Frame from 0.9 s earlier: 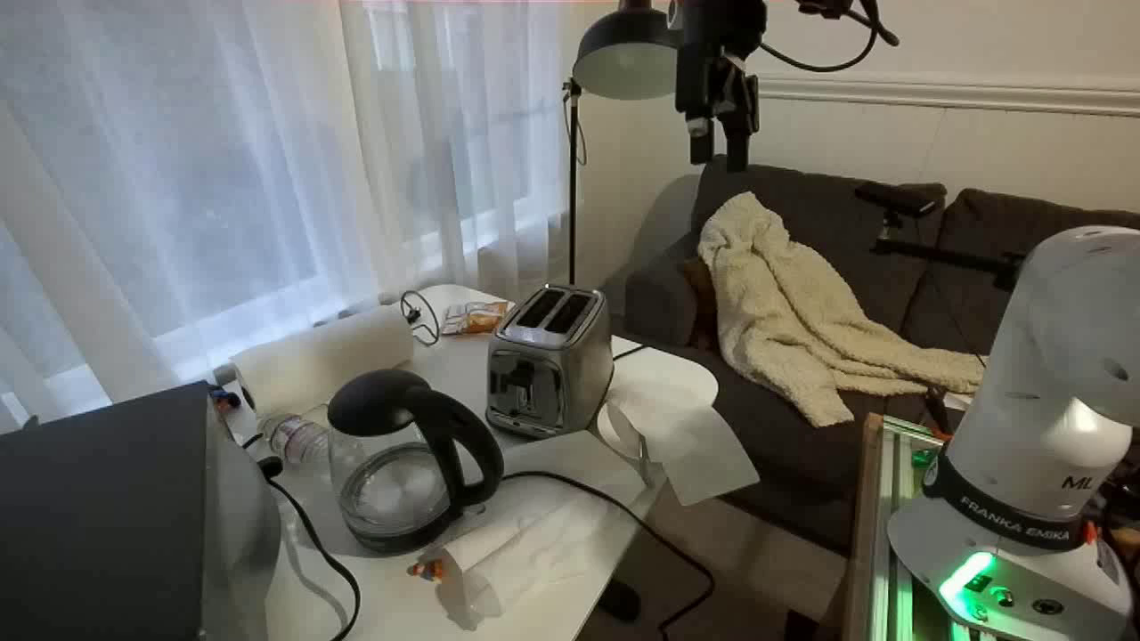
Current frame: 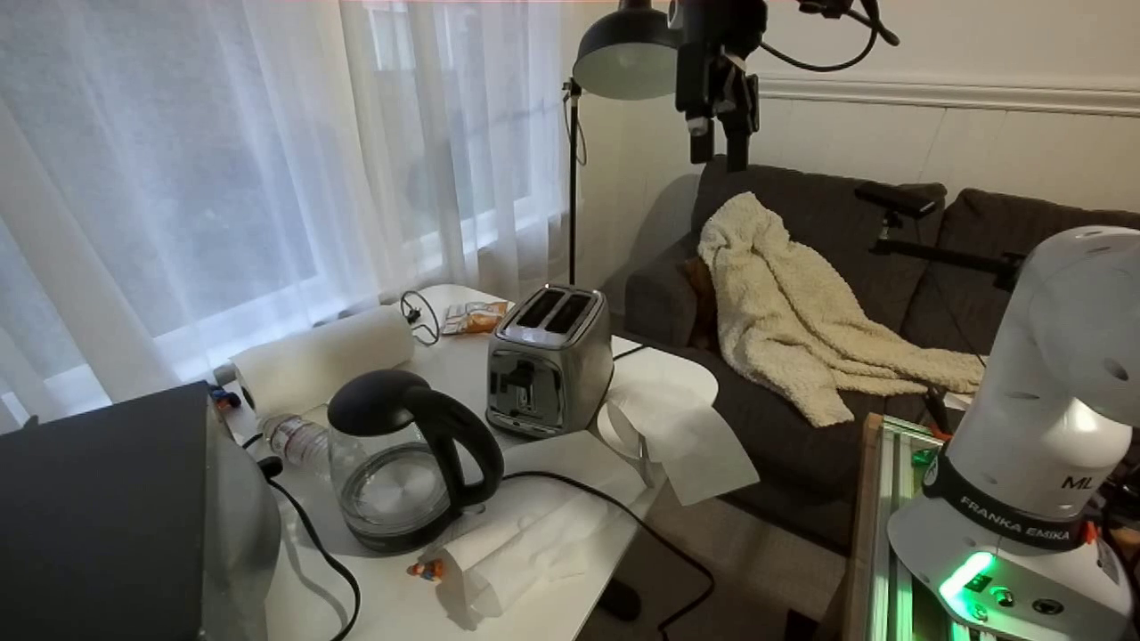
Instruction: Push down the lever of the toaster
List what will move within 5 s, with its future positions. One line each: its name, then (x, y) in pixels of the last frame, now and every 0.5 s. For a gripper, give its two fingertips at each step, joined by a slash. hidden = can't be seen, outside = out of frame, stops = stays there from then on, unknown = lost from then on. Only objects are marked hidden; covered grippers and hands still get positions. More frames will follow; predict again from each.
gripper: (737, 172)/(703, 164) (736, 173)/(702, 166) (679, 184)/(630, 187) (615, 215)/(569, 225) (534, 265)/(522, 266) (504, 318)/(504, 318) (511, 324)/(510, 324) (512, 326)/(512, 326) (525, 348)/(525, 348) (528, 359)/(528, 359) (528, 368)/(527, 368)

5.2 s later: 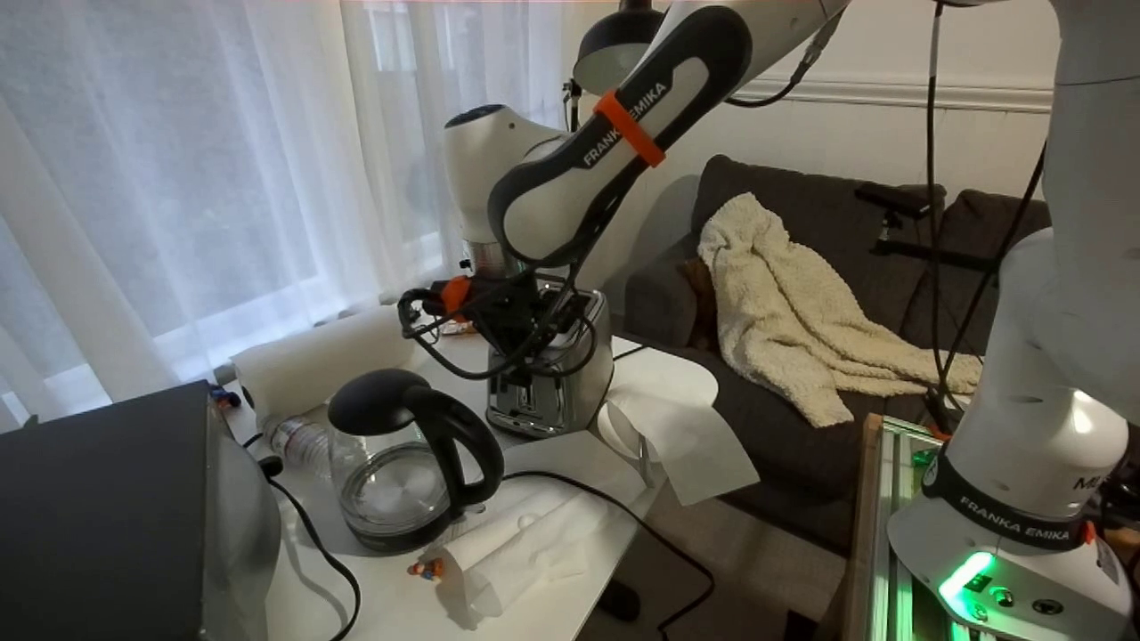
black toaster lever: (518, 379) (518, 389) (520, 408) (520, 412) (521, 412) (522, 407) (524, 394) (525, 382) stops
gripper: (525, 370)/(525, 370) (517, 376)/(516, 376) (518, 396)/(518, 396) (519, 405)/(518, 404) (518, 406)/(518, 406) (518, 406)/(518, 406) (524, 406)/(524, 406) (540, 379)/(540, 379) (544, 326)/(544, 326) (572, 279)/(539, 283) (620, 242)/(564, 260)

